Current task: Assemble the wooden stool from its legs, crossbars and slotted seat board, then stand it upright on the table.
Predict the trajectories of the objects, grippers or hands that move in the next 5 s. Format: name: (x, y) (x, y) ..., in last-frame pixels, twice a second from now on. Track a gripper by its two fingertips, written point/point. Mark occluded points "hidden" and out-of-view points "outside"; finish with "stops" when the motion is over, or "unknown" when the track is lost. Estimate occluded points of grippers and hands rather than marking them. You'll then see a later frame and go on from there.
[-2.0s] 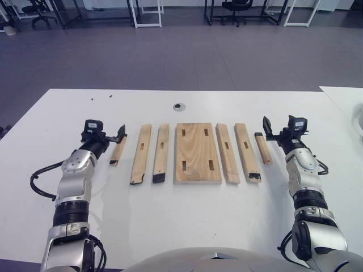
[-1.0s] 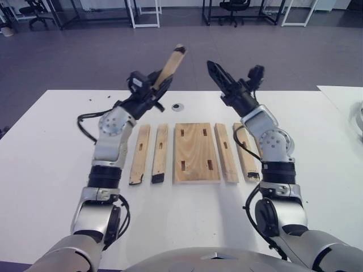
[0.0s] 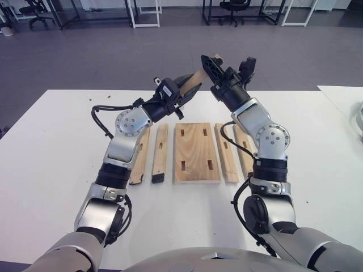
short wooden crossbar: (199, 76) (236, 125) (238, 133) (237, 133) (234, 133) (235, 133) (234, 128) (234, 103) (210, 97) (192, 112) (174, 128)
plain wooden leg: (227, 153) (227, 153) (230, 153) (231, 152) (230, 152) (230, 153) (229, 147) (221, 119) (187, 109) (170, 123) (152, 138)
left gripper: (193, 74)/(202, 83) (147, 90)/(161, 96) (138, 94)/(154, 99) (142, 98)/(157, 102) (143, 98)/(159, 103) (145, 98)/(160, 102) (150, 98)/(164, 101) (163, 93)/(174, 88) (174, 80)/(183, 77) (155, 100)/(164, 97) (137, 121)/(146, 117)
right gripper: (202, 56)/(212, 58) (243, 109)/(251, 113) (239, 118)/(246, 119) (231, 128)/(241, 128) (225, 138)/(239, 135) (223, 149)/(241, 145) (220, 148)/(235, 144) (217, 123)/(231, 119) (192, 122)/(206, 110) (202, 143)/(214, 129) (211, 164)/(222, 148)

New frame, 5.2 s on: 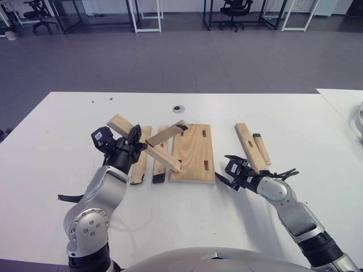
short wooden crossbar: (167, 134) (179, 135) (192, 142) (205, 148) (212, 151) (212, 151) (212, 151) (212, 151) (212, 151) (212, 151) (221, 148)
wooden leg with black tip: (161, 153) (160, 154) (160, 154) (159, 154) (162, 142) (171, 112) (179, 82) (199, 87) (226, 115) (252, 142) (264, 147)
slotted wooden seat board: (193, 153) (189, 152) (196, 153) (202, 154) (206, 154) (206, 154) (206, 154) (206, 154) (206, 154) (206, 154) (211, 152)
plain wooden leg: (145, 143) (150, 134) (161, 139) (172, 143) (179, 146) (179, 146) (179, 146) (179, 146) (179, 146) (179, 146) (188, 144)
left gripper: (129, 129)/(138, 125) (140, 121)/(152, 117) (135, 106)/(151, 104) (129, 91)/(151, 91) (131, 82)/(154, 85) (145, 82)/(164, 88) (159, 83)/(174, 91) (161, 96)/(175, 106) (154, 119)/(172, 130) (147, 142)/(168, 154) (158, 149)/(179, 161)
right gripper: (215, 173)/(225, 156) (209, 175)/(217, 158) (227, 153)/(241, 138) (246, 131)/(264, 118) (251, 105)/(270, 97) (235, 76)/(250, 72) (219, 46)/(230, 47) (226, 53)/(236, 56) (249, 85)/(259, 89) (272, 117)/(282, 121) (277, 122)/(288, 126)

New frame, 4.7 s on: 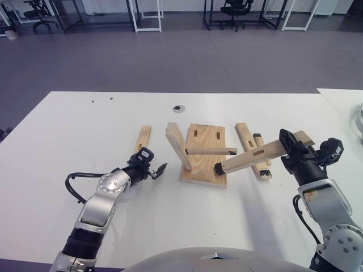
short wooden crossbar: (212, 151) (226, 146) (234, 140) (235, 136) (238, 137) (238, 137) (236, 137) (237, 138) (239, 139) stops
wooden leg with black tip: (263, 154) (265, 143) (264, 135) (263, 130) (265, 129) (266, 129) (265, 130) (267, 133) (270, 132) stops
slotted wooden seat board: (206, 154) (214, 151) (219, 148) (221, 146) stops
plain wooden leg: (179, 146) (195, 143) (205, 138) (207, 134) (210, 135) (210, 135) (208, 134) (210, 136) (212, 137) stops
left gripper: (145, 151)/(167, 163) (167, 148)/(187, 160) (180, 141)/(201, 152) (182, 134)/(205, 143) (185, 134)/(208, 144) (185, 134)/(208, 144) (183, 135)/(206, 145) (185, 137)/(207, 147) (188, 138)/(210, 148) stops
right gripper: (281, 129)/(292, 134) (274, 118)/(286, 120) (260, 115)/(274, 117) (241, 123)/(258, 125) (240, 124)/(257, 126) (245, 121)/(258, 124) (248, 118)/(260, 120) (247, 126)/(258, 127) (246, 127)/(258, 128) (253, 115)/(266, 117) (265, 108)/(278, 110)

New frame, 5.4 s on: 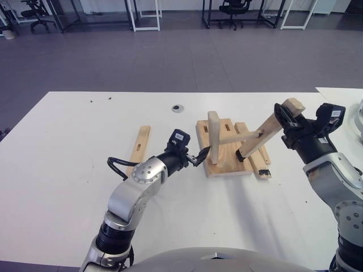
short wooden crossbar: (240, 137) (241, 135) (240, 134) (234, 135) (224, 138) (218, 139) stops
wooden leg with black tip: (269, 130) (268, 128) (267, 127) (260, 126) (248, 127) (241, 126) (240, 126) (240, 126) (239, 125) (238, 123) (238, 122)
slotted wooden seat board: (222, 147) (223, 147) (222, 146) (218, 147) (207, 149) (201, 150) stops
plain wooden leg: (214, 137) (215, 134) (214, 133) (208, 135) (199, 143) (195, 147) (194, 146) (193, 145) stops
left gripper: (189, 137)/(210, 146) (190, 138)/(211, 148) (193, 141)/(214, 152) (193, 146)/(212, 159) (178, 138)/(197, 156) (178, 115)/(199, 132) (186, 90)/(210, 105) (188, 85)/(212, 103) (187, 84)/(212, 102) (188, 84)/(214, 101) (190, 84)/(216, 101)
right gripper: (276, 104)/(288, 107) (272, 103)/(286, 104) (271, 103)/(284, 103) (260, 102)/(274, 101) (247, 105)/(260, 103) (239, 105)/(252, 103) (238, 104)/(250, 101) (239, 106)/(250, 103) (237, 107)/(247, 103) (231, 108)/(241, 104) (225, 109)/(237, 103)

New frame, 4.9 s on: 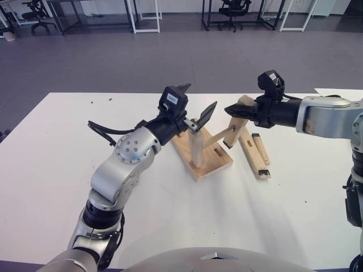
short wooden crossbar: (219, 137) (216, 138) (215, 138) (215, 135) (214, 132) (211, 133) (209, 134) (208, 136) (202, 137) (195, 143) (185, 148)
wooden leg with black tip: (239, 122) (237, 124) (236, 124) (235, 121) (233, 117) (231, 119) (231, 123) (230, 127) (227, 125) (224, 134) (215, 147)
slotted wooden seat board: (201, 148) (200, 147) (199, 147) (198, 146) (197, 145) (195, 145) (195, 146) (196, 145) (195, 145) (190, 148) (188, 152)
plain wooden leg: (196, 143) (193, 142) (193, 142) (192, 141) (191, 140) (188, 139) (186, 138) (184, 139) (177, 142) (167, 142) (156, 139)
left gripper: (191, 84)/(217, 101) (189, 83)/(214, 101) (188, 83)/(213, 101) (187, 82)/(212, 101) (185, 81)/(211, 99) (181, 78)/(206, 96) (175, 74)/(200, 91) (175, 75)/(200, 93) (170, 79)/(194, 97) (154, 67)/(180, 83) (124, 108)/(144, 122)
right gripper: (225, 109)/(235, 104) (224, 108)/(248, 98) (232, 105)/(249, 100) (234, 99)/(249, 95) (234, 93)/(248, 89) (235, 94)/(246, 90) (235, 98)/(245, 94) (232, 102)/(244, 98) (221, 76)/(240, 73) (228, 62)/(242, 60) (202, 119)/(212, 111)

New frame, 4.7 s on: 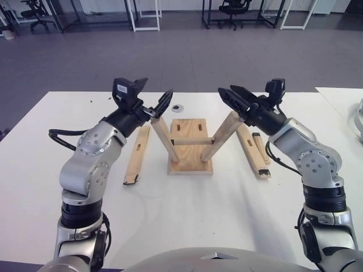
short wooden crossbar: (193, 141) (179, 152) (171, 164) (169, 141) (169, 122) (180, 118) (191, 114) (197, 111) (193, 111) (190, 110) (188, 111)
wooden leg with black tip: (223, 136) (210, 155) (192, 182) (166, 153) (147, 128) (158, 120) (168, 112) (174, 108) (169, 108) (166, 108) (165, 109)
slotted wooden seat board: (190, 146) (186, 156) (195, 172) (191, 166) (190, 161) (193, 160) (196, 158) (198, 157) (196, 156) stops
plain wooden leg: (164, 138) (150, 140) (151, 143) (169, 122) (185, 106) (199, 106) (212, 107) (219, 107) (214, 105) (211, 104) (209, 105)
short wooden crossbar: (262, 148) (262, 148) (262, 148) hidden hidden hidden hidden (254, 139) (216, 114) (183, 103) (159, 117)
left gripper: (147, 78)/(172, 90) (108, 128)/(125, 143) (155, 160)/(161, 185) (156, 152)/(163, 175) (157, 143)/(167, 164) (158, 131)/(172, 147) (158, 119)/(177, 130) (164, 100)/(183, 104) (173, 85)/(187, 87) (169, 83)/(179, 82) (146, 98)/(156, 99)
right gripper: (218, 88)/(230, 86) (191, 140)/(199, 128) (220, 146)/(230, 133) (214, 147)/(222, 133) (213, 149)/(219, 135) (231, 150)/(239, 141) (249, 151)/(259, 147) (251, 144)/(262, 141) (214, 122)/(224, 115) (196, 114)/(206, 104) (204, 124)/(215, 115)

